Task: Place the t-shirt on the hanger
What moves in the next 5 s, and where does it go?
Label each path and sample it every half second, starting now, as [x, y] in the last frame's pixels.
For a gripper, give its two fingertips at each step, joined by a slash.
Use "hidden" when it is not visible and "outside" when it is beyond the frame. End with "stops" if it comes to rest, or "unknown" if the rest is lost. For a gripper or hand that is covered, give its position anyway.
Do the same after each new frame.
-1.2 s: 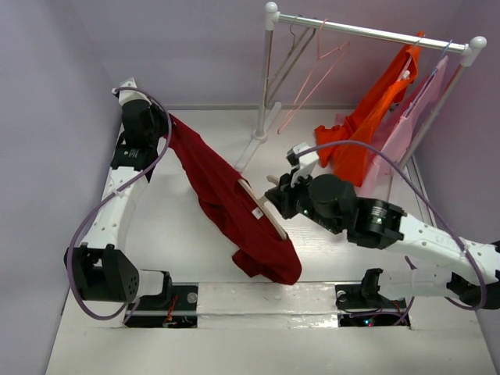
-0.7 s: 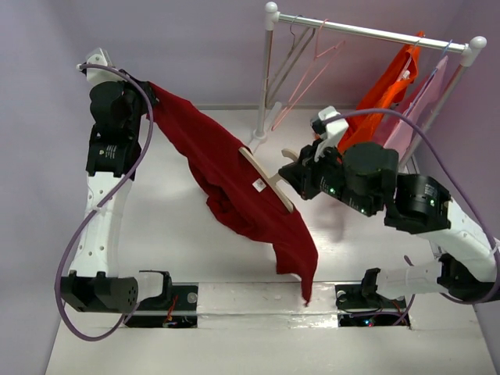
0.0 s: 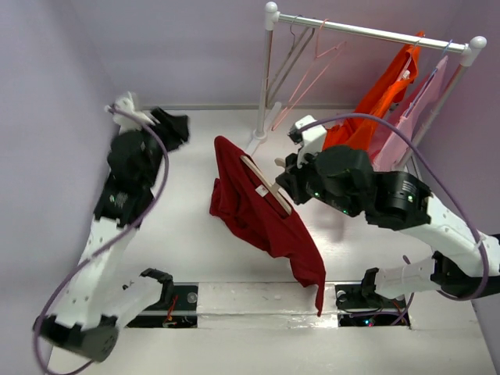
dark red t-shirt: [264, 216] [262, 215] [259, 214] [254, 212] [249, 209] [249, 208] [247, 206] [242, 201] [249, 214] [271, 225] [287, 206]
beige wooden hanger: [268, 187] [263, 185] [259, 184] [255, 185] [251, 184] [247, 178] [243, 174] [241, 171] [256, 183] [289, 197] [310, 168]
robot's left gripper: [173, 121]/[186, 116] [237, 181]/[244, 180] [250, 174]/[256, 172] [256, 173]/[257, 172] [255, 173]/[256, 173] [253, 169]/[253, 168] [241, 156]/[241, 155] [245, 158]/[244, 157] [251, 169]/[251, 166] [227, 171]/[233, 168] [217, 172]/[234, 172]
robot's right gripper: [278, 176]/[278, 175] [268, 173]/[269, 173] [267, 176]/[267, 176] [262, 177]/[263, 177] [258, 188]/[276, 176] [262, 199]/[277, 183] [260, 210]/[276, 193] [266, 211]/[276, 202] [277, 216]/[278, 215] [308, 237]/[309, 236] [318, 212]/[319, 211]

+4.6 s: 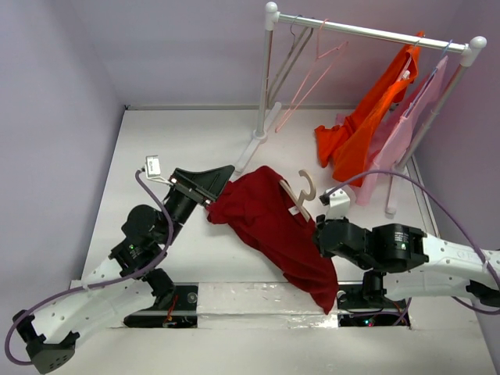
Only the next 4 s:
dark red t-shirt: [276, 227] [290, 201] [303, 173] [324, 144] [331, 136] [334, 131] [329, 130] stops
beige wooden hanger: [297, 200] [313, 161] [329, 120] [355, 82] [361, 67] [361, 58] [356, 65] stops
robot's left gripper: [225, 169]/[234, 166] [213, 174]/[231, 174] [184, 179]/[206, 185] [186, 189]/[210, 197] [186, 190]/[211, 200] [187, 190]/[212, 201] [187, 190]/[212, 199] [184, 187]/[210, 193] [182, 180]/[209, 185]
robot's right gripper: [313, 236]/[314, 236] [323, 202]/[324, 202] [334, 154]/[335, 154] [356, 114]/[357, 114] [358, 91]/[359, 91] [358, 90]/[360, 90] [345, 99]/[376, 101] [364, 123]/[394, 120] [376, 208]/[396, 185]

